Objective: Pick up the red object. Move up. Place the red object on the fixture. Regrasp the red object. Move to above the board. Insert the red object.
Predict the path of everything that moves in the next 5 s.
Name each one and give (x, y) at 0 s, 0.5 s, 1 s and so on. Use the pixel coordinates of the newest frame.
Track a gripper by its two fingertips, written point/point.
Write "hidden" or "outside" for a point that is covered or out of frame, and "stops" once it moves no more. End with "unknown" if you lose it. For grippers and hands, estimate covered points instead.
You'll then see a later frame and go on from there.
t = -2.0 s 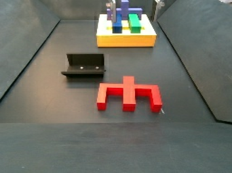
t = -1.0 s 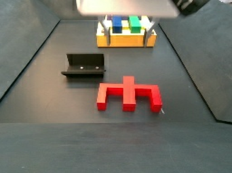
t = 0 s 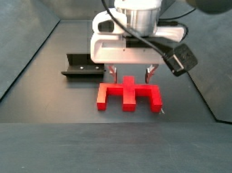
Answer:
red three-pronged block: (129, 94) (129, 94) (129, 94) (134, 94) (135, 93) (134, 93) (135, 90) (138, 78) (128, 66) (115, 54) (102, 43)
gripper: (116, 81)/(144, 81) (117, 85)/(146, 86) (118, 86)/(146, 86) (127, 86)/(139, 86) (126, 84)/(139, 84) (124, 83)/(137, 84) (126, 81)/(139, 82) (129, 67)/(142, 67) (120, 57)/(134, 57) (107, 43)/(121, 43) (96, 32)/(110, 32)

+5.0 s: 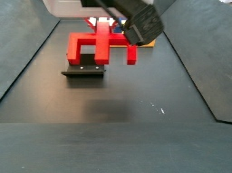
red three-pronged block: (102, 43) (95, 40) (90, 43) (83, 48) (84, 52) (84, 55) (85, 57) stops
gripper: (96, 32)/(110, 32) (89, 27)/(102, 27) (83, 33)/(96, 33) (77, 36)/(89, 37) (81, 45)/(92, 46) (74, 45)/(99, 47) (74, 44)/(99, 46) (74, 42)/(99, 45) (72, 33)/(98, 33) (66, 12)/(95, 10) outside

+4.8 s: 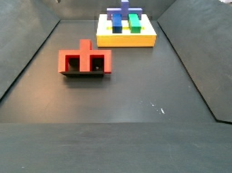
red three-pronged block: (85, 57) (85, 57) (85, 57) (85, 57) (85, 57) (86, 57) (86, 57) (85, 56) (84, 48) (81, 27) hidden
gripper: (59, 1)/outside (58, 4)/outside (68, 21)/(96, 17) (70, 33)/(97, 32) (74, 44)/(100, 43) (74, 48)/(99, 47) (80, 47)/(92, 47) (80, 47)/(91, 46) (81, 47)/(93, 47) (76, 19)/(89, 18) outside

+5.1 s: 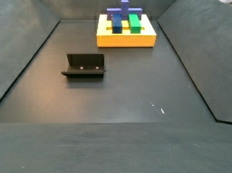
red three-pronged block: hidden hidden hidden hidden hidden hidden (128, 5) (128, 10) (128, 15) (127, 16) (126, 17)
gripper: outside outside outside outside outside outside outside outside (122, 6)/(132, 6) (122, 6)/(131, 7) (120, 7)/(129, 7)

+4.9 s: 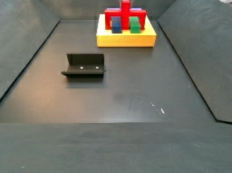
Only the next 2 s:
gripper: (120, 7)/(129, 7) (120, 7)/(130, 7) (122, 7)/(132, 7) (121, 7)/(131, 7) (120, 13)/(129, 13)

